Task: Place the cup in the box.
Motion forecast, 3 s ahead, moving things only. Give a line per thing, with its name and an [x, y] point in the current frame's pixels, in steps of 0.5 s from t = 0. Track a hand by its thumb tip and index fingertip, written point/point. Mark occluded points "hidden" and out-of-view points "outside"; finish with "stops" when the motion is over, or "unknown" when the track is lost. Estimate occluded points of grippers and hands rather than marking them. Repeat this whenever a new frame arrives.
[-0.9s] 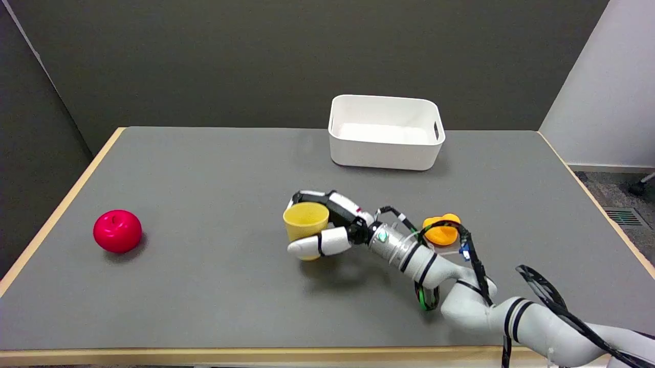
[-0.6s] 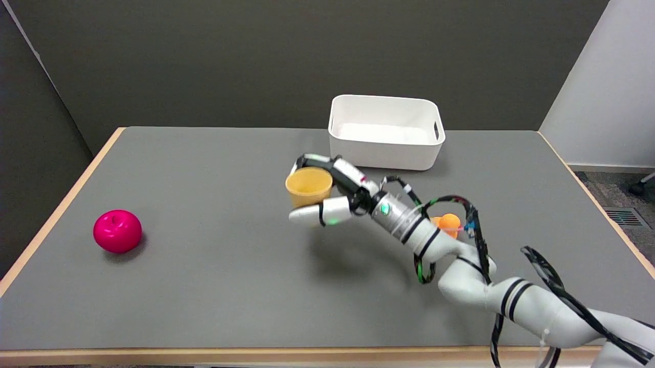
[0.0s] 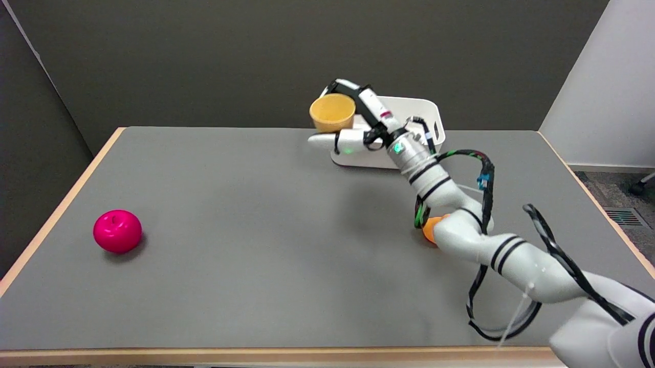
yellow cup: [333, 119] [360, 87] [388, 79] [412, 98] [418, 113] [410, 116] [397, 126]
white robot hand: [310, 140]/[321, 95] [336, 102]/[354, 64] [363, 89]/[385, 58] [389, 104]/[411, 80] [397, 120]/[415, 93] [392, 112]/[418, 81] [380, 101]/[410, 66]

